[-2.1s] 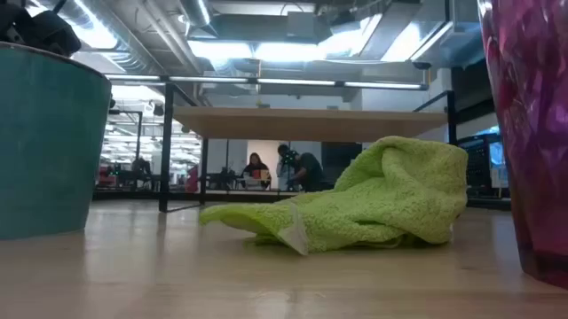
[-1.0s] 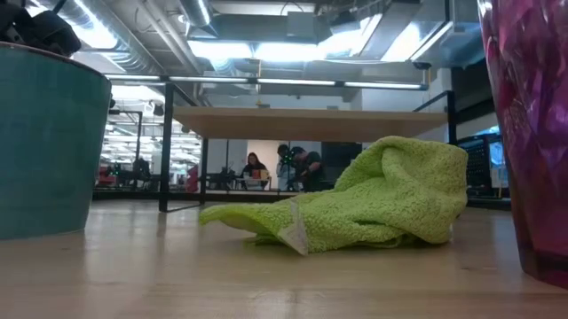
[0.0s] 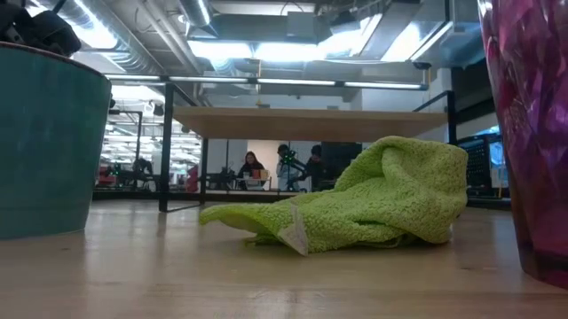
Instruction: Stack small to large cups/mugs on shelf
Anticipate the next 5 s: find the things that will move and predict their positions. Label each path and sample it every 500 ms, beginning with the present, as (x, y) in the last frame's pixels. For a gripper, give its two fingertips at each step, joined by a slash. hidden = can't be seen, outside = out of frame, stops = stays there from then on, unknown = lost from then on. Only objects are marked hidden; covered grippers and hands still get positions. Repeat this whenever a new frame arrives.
pink faceted tumbler: (534, 131) (534, 131) (534, 131) (534, 131) (534, 131) (534, 131) (534, 131) (534, 131) (533, 131) (504, 113) (407, 44)
robot's left gripper: (114, 103)/(111, 98) (132, 62)/(132, 54) outside outside outside outside (91, 15)/(82, 7) (103, 22)/(94, 14) (107, 24)/(99, 16) (114, 23)/(107, 17) (129, 32)/(124, 27)
robot's right gripper: (533, 3)/(507, 15) outside outside outside outside outside outside outside outside outside outside

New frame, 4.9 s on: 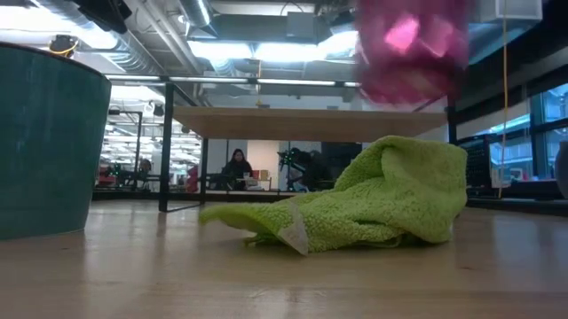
pink faceted tumbler: (413, 46) (384, 33) (362, 26) (369, 38) (375, 49) (375, 52) (381, 69) (375, 63) (377, 61) (380, 61) (383, 61)
robot's left gripper: (126, 31)/(120, 26) (134, 38)/(130, 33) (138, 45)/(136, 41) (139, 48)/(137, 43) (140, 50)/(138, 45) (143, 48)/(142, 43) (145, 47)/(143, 42) (148, 46)/(146, 41) stops
robot's right gripper: outside (389, 5)/(390, 5) outside (406, 27)/(406, 28) (398, 39)/(399, 39) (397, 41)/(398, 42) (401, 59)/(402, 59) (399, 49)/(400, 50) (397, 46)/(399, 48) (396, 45)/(399, 47) (400, 52)/(403, 54)

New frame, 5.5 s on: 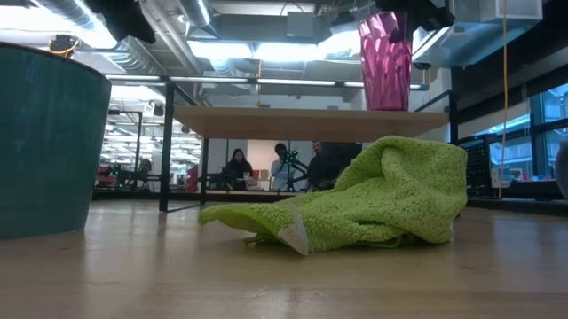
pink faceted tumbler: (386, 61) (387, 61) (385, 65) (381, 71) (381, 72) (381, 72) (381, 72) (376, 71) stops
robot's left gripper: (155, 41)/(153, 36) (161, 50)/(159, 45) (169, 46)/(167, 41) (168, 47)/(166, 42) (168, 47)/(166, 42) (168, 47)/(166, 42) (169, 48)/(167, 43) (169, 48)/(167, 43) (169, 48)/(167, 44) (173, 45)/(171, 41) (152, 37)/(147, 30)
robot's right gripper: (398, 45)/(401, 47) (398, 44)/(400, 47) (392, 37)/(395, 40) (391, 33)/(397, 39) (392, 38)/(397, 41) (401, 48)/(401, 48) (400, 75)/(400, 75) (392, 80)/(392, 80) (395, 79)/(395, 79) (375, 32)/(376, 32) outside

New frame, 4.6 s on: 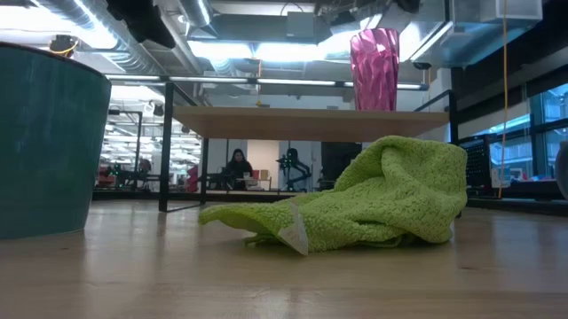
teal mug with white handle: (46, 141) (46, 141) (46, 141) (46, 141) (46, 141) (46, 141) (46, 141) (46, 141) (46, 141) (46, 141) (53, 90)
robot's left gripper: (174, 47)/(173, 43) (117, 46)/(111, 38) (87, 51)/(78, 43) (96, 59)/(88, 51) (76, 51)/(71, 41) (61, 64)/(54, 47) (52, 92)/(45, 82) (37, 99)/(30, 88) (35, 123)/(30, 112) (38, 118)/(36, 114) (61, 77)/(61, 76)
robot's right gripper: (358, 1)/(358, 1) outside outside outside outside outside outside outside outside outside outside

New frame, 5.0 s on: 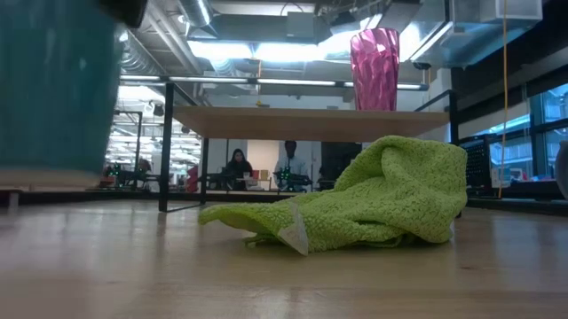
teal mug with white handle: (53, 90) (174, 41) (262, 28) (274, 45) (283, 65) (289, 63) (295, 61) (295, 65) (296, 71) (298, 74) (301, 75)
robot's left gripper: (61, 77)/(61, 76) (184, 9)/(185, 7) (252, 15)/(253, 14) (271, 46)/(271, 45) (270, 61)/(271, 60) (266, 62)/(267, 61) (269, 57)/(271, 56) (270, 56)/(272, 55) (269, 68)/(271, 68) (270, 70)/(272, 70) (275, 69)/(282, 67)

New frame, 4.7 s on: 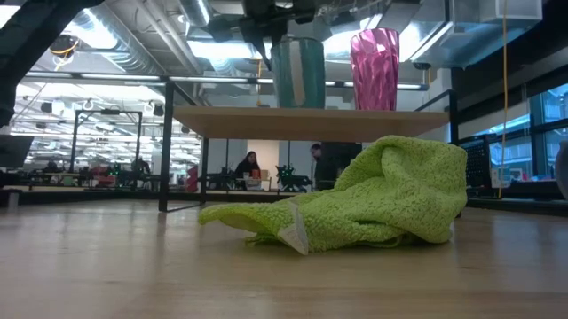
robot's left gripper: (270, 70)/(275, 69) (275, 69)/(282, 67) (275, 66)/(282, 64) (272, 46)/(279, 43) (266, 45)/(274, 42) (285, 56)/(286, 56) (297, 65)/(297, 65) (263, 51)/(267, 50) outside outside outside

